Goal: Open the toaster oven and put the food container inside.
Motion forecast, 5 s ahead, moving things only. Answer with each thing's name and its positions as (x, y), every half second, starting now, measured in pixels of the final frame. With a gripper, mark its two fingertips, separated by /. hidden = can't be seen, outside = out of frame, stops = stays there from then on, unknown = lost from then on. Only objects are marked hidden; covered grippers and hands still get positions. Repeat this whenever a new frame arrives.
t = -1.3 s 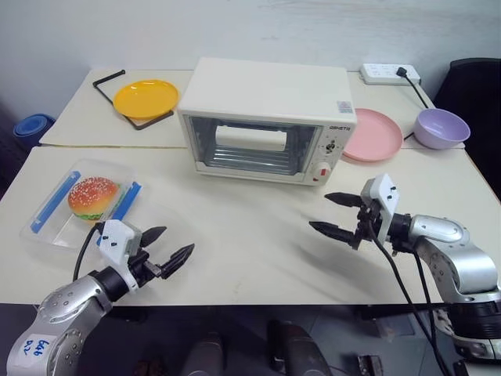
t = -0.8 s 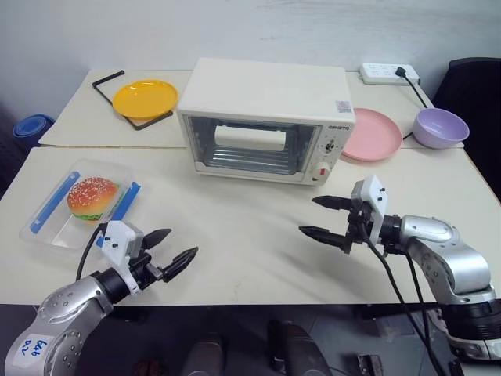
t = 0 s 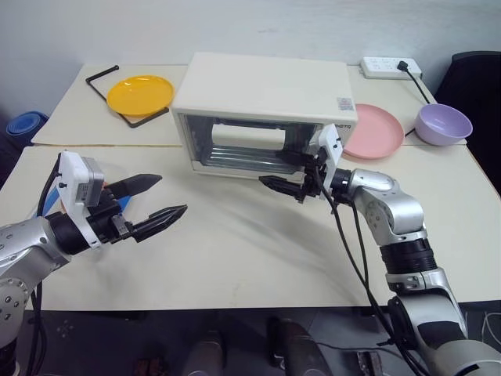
glass toaster oven door with white handle: (248, 146) (247, 149) (246, 154) (245, 159) (244, 173) (240, 195) (238, 206) stops
left gripper: (162, 177)/(187, 206) (164, 154)/(183, 178) (166, 126)/(178, 144) (173, 114)/(177, 117) (190, 141)/(192, 144) (197, 183)/(199, 187) (172, 187)/(181, 196) (109, 197)/(138, 201) (16, 269)/(52, 251) (45, 244)/(59, 241) (54, 224)/(59, 227)
right gripper: (275, 154)/(258, 178) (272, 159)/(257, 185) (269, 167)/(256, 196) (272, 176)/(260, 205) (295, 192)/(283, 224) (314, 191)/(303, 226) (310, 176)/(301, 215) (287, 172)/(285, 209) (271, 175)/(272, 211) (278, 178)/(275, 215) (291, 176)/(284, 212)

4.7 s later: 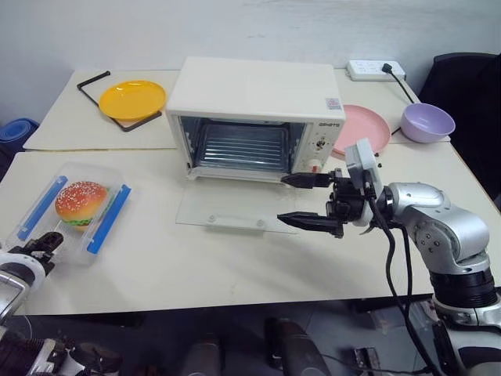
glass toaster oven door with white handle: (238, 206) (238, 206) (238, 206) (238, 206) (238, 206) (238, 206) (238, 206) (238, 206) (238, 201) (238, 194) (238, 187)
clear container with blue clips holding a burger: (70, 212) (86, 197) (164, 193) (222, 187) (240, 192) (243, 193) (243, 167) (243, 142) stops
left gripper: (57, 234)/(62, 237) (52, 217)/(57, 219) (125, 183)/(128, 186) (181, 170)/(179, 184) (202, 156)/(203, 160) (175, 198)/(177, 201) (192, 176)/(195, 179) (210, 154)/(212, 157) (181, 151)/(187, 162) (147, 148)/(159, 170) (114, 145)/(132, 177)
right gripper: (280, 179)/(276, 216) (297, 173)/(290, 208) (315, 185)/(303, 215) (328, 182)/(312, 211) (330, 178)/(312, 207) (304, 219)/(301, 230) (291, 192)/(289, 200) (278, 164)/(277, 171) (281, 173)/(280, 179) (286, 184)/(285, 188) (291, 195)/(290, 198)

